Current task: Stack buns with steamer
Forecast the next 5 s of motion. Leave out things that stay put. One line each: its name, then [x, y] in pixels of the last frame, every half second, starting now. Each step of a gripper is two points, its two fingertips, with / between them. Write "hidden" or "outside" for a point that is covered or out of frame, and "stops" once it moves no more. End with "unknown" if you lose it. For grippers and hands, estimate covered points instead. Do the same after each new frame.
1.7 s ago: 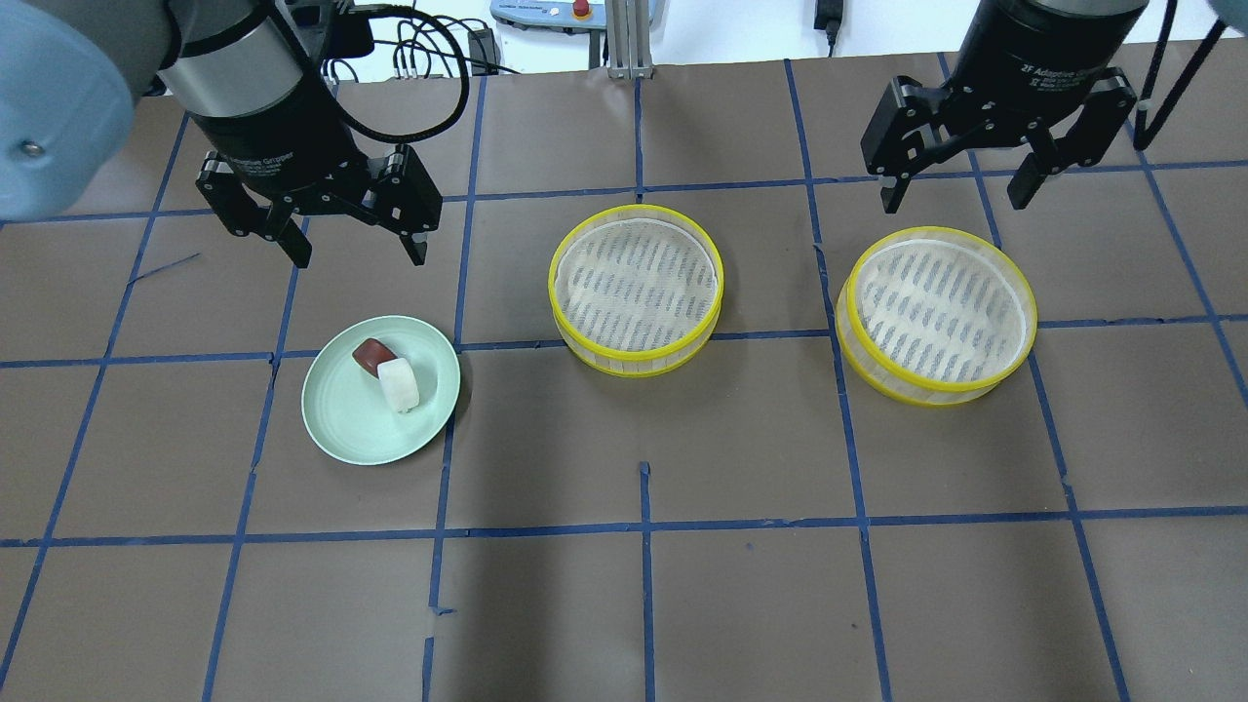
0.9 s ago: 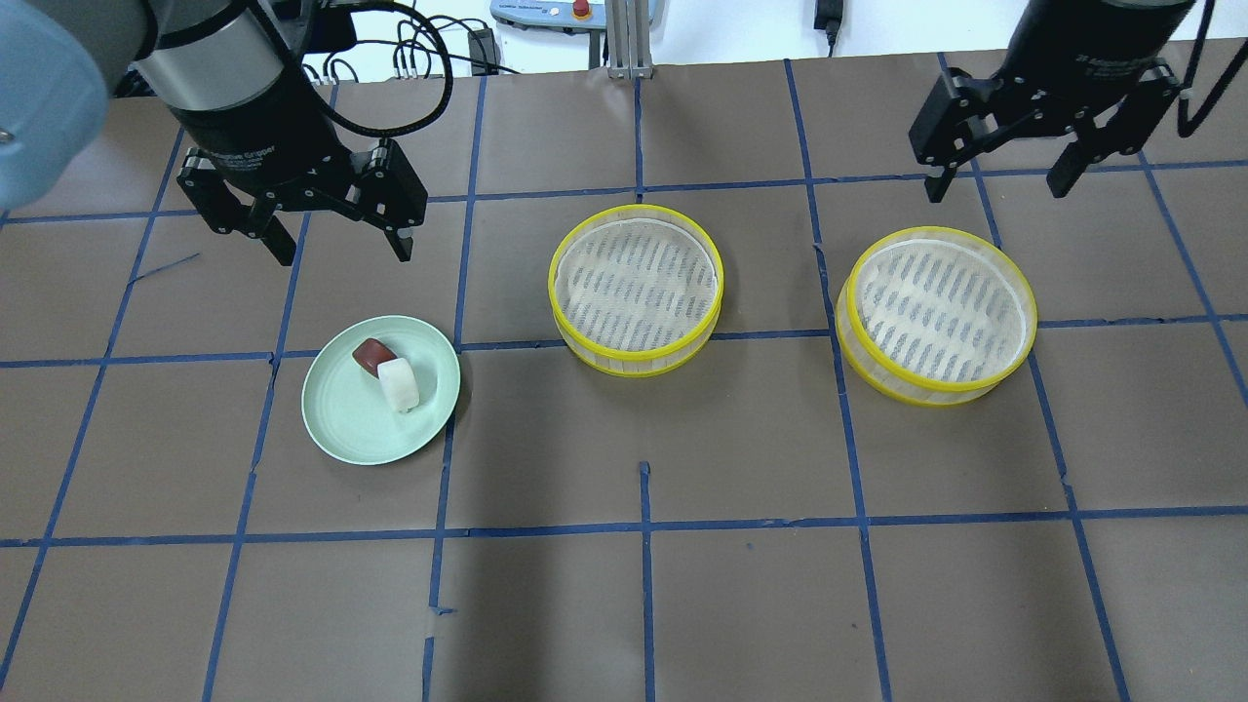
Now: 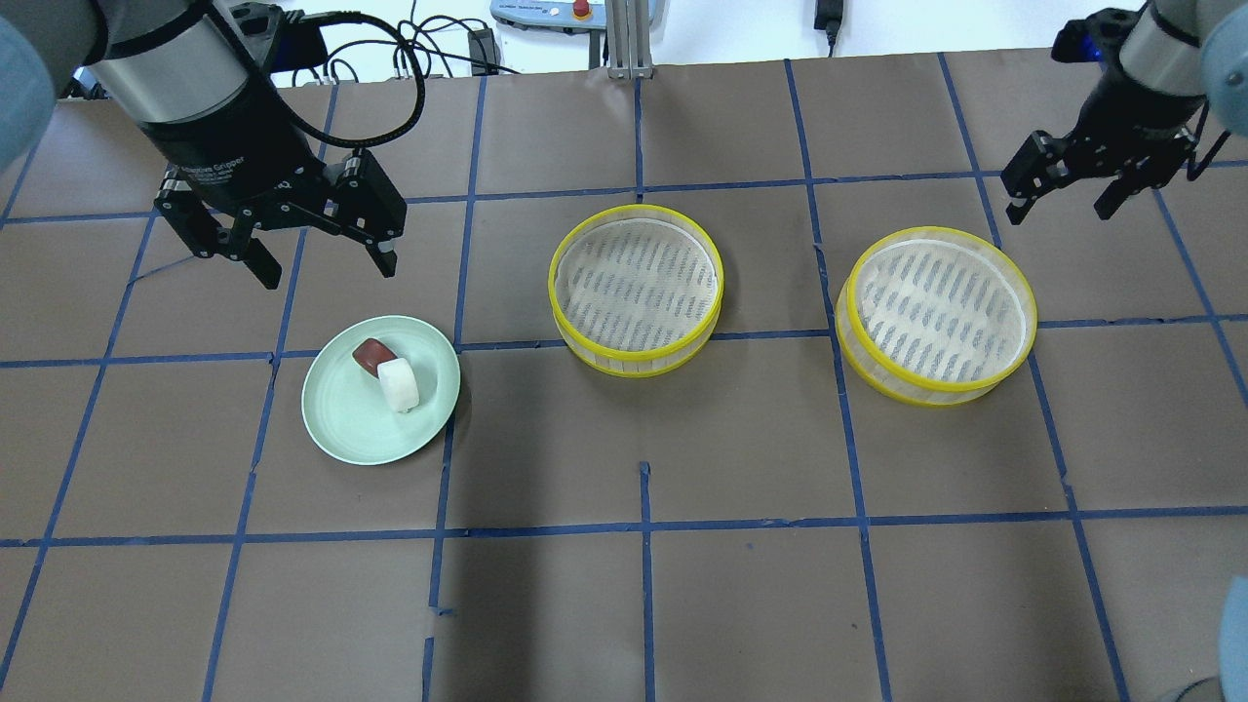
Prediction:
white bun: [398, 384] [398, 384] [398, 384] [399, 381] [411, 352] [518, 290] [588, 269] [587, 283] [581, 291] [581, 291] hidden
yellow-rimmed steamer basket: [936, 314] [936, 314] [936, 314] [937, 314] [947, 316] [960, 312] [964, 293] [944, 265] [819, 228] [684, 238] [656, 251]
robot's left gripper: [286, 286]/[390, 275] [332, 330]/[415, 323] [357, 377]/[427, 372] [380, 387]/[416, 385] [402, 352]/[408, 351] [505, 287]/[509, 286] [601, 267]/[612, 259] [568, 274]/[621, 242] [412, 294]/[482, 293] [363, 362]/[426, 370] [353, 372]/[400, 380]
robot's right gripper: [1009, 231]/[1089, 227] [988, 302]/[1061, 300] [1000, 323]/[1072, 321] [1010, 325]/[1063, 324] [1028, 326]/[1047, 325] [1045, 308]/[1051, 308] [1056, 280]/[1063, 280] [1022, 250]/[1029, 250] [914, 232]/[921, 233] [784, 258]/[790, 260] [727, 282]/[734, 284]

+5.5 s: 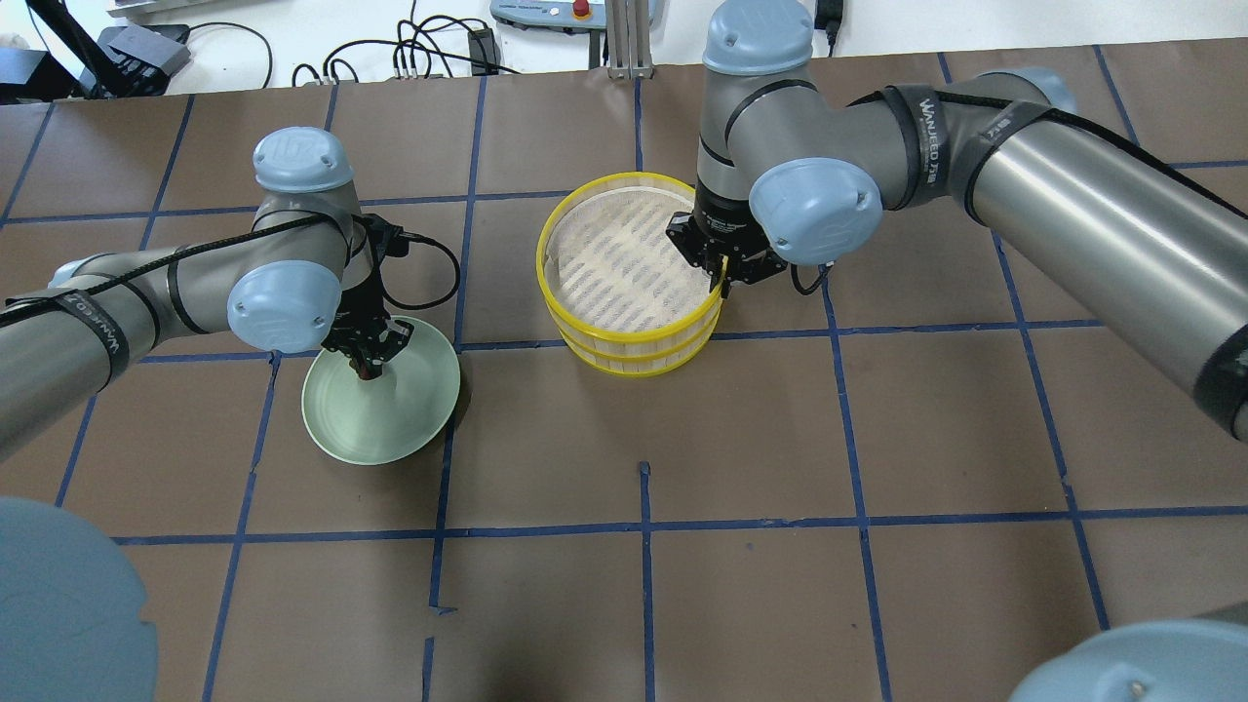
brown bun: [369, 361] [412, 315] [451, 276] [538, 257] [587, 251] [601, 255] stops
robot's left gripper: [367, 371]/[377, 373] [413, 329]/[422, 327] [497, 254]/[504, 248] [570, 231]/[575, 224] [562, 253]/[593, 211] [496, 248]/[554, 197] [386, 214]/[468, 190] [330, 195]/[431, 179] [309, 257]/[413, 244] [306, 270]/[411, 258] [305, 272]/[410, 259]
robot's right gripper: [717, 289]/[723, 291] [717, 292]/[723, 294] [716, 295]/[722, 297] [716, 293]/[722, 295] [713, 288]/[723, 292] [700, 268]/[745, 284] [758, 227]/[822, 241] [860, 200]/[952, 200] [878, 202]/[991, 192] stops

